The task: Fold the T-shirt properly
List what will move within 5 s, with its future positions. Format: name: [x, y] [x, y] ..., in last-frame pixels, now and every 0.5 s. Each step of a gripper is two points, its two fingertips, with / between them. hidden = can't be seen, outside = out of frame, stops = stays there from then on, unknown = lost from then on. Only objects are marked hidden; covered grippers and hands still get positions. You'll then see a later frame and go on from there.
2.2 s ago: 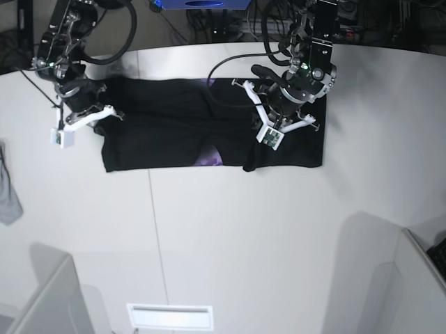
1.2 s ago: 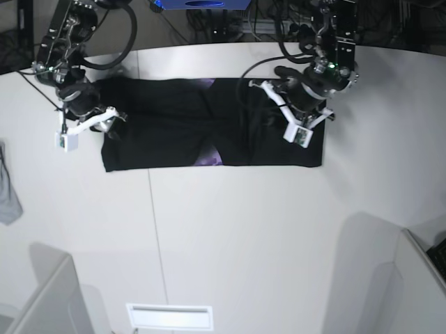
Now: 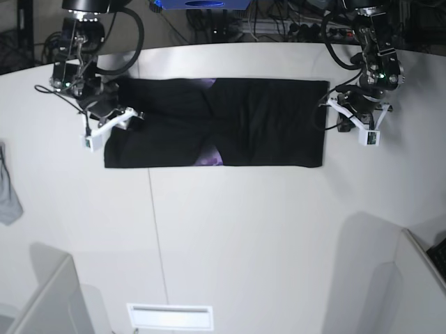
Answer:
black T-shirt with sun print: [213, 124] [201, 130] [193, 134] [203, 135] [221, 135] [236, 136] [239, 136] [239, 135] [238, 133] [239, 132] [244, 131]
robot's left gripper: [339, 129]/[339, 129] [307, 136]/[306, 136] [288, 142]/[288, 142] [284, 143]/[284, 143] [279, 143]/[279, 143] [279, 143]/[279, 143] [281, 143]/[280, 142] [309, 126]/[309, 126] [369, 104]/[369, 104] [393, 96]/[393, 95] [393, 96]/[392, 96]
robot's right gripper: [139, 133]/[127, 128] [125, 137]/[122, 136] [117, 152]/[113, 152] [140, 158]/[137, 158] [190, 151]/[186, 151] [233, 146]/[229, 147] [252, 156]/[248, 156] [254, 150]/[250, 150] [260, 145]/[256, 146] [293, 136]/[266, 142] [344, 99]/[323, 119]

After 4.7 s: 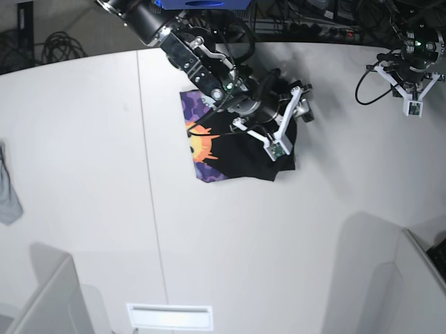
black T-shirt with sun print: [239, 132] [247, 129] [247, 129] [247, 129] [247, 129] [237, 127] [231, 118] [230, 112] [237, 112] [230, 113] [223, 113]
robot's left gripper: [393, 96]/[393, 96] [393, 96]/[392, 96] [355, 111]/[355, 111] [327, 134]/[296, 129] [289, 143]/[267, 145] [264, 137]/[259, 136] [249, 138]/[245, 134] [242, 142]/[239, 136] [236, 139]/[237, 133] [223, 142]/[224, 136] [214, 141]/[215, 135]
robot's right gripper: [313, 123]/[287, 134] [336, 110]/[316, 130] [206, 150]/[205, 150] [177, 134]/[177, 134] [149, 131]/[148, 131] [127, 134]/[127, 134] [89, 122]/[89, 121] [73, 100]/[73, 100] [82, 87]/[82, 87] [86, 85]/[86, 85] [86, 86]/[86, 85]

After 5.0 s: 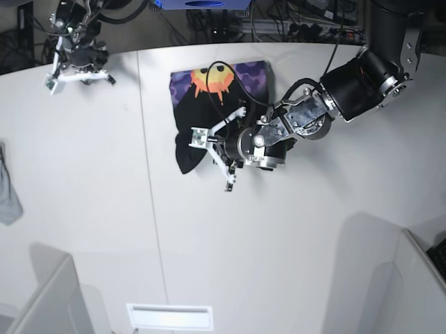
black T-shirt with sun print: [223, 113] [220, 113] [219, 113] [219, 115] [220, 120] stops
robot's left gripper: [214, 141]/[215, 135] [211, 141]/[212, 135] [208, 139]/[209, 133] [208, 145]/[210, 139] [197, 197]/[203, 158] [248, 215]/[248, 215] [292, 139]/[292, 139] [310, 56]/[310, 56] outside outside outside
robot's right gripper: [86, 86]/[86, 85] [87, 83]/[87, 83] [87, 83]/[87, 83] [88, 84]/[88, 84] [88, 85]/[87, 85] [84, 94]/[84, 94] [84, 69]/[83, 69] [90, 18]/[90, 18] outside outside outside

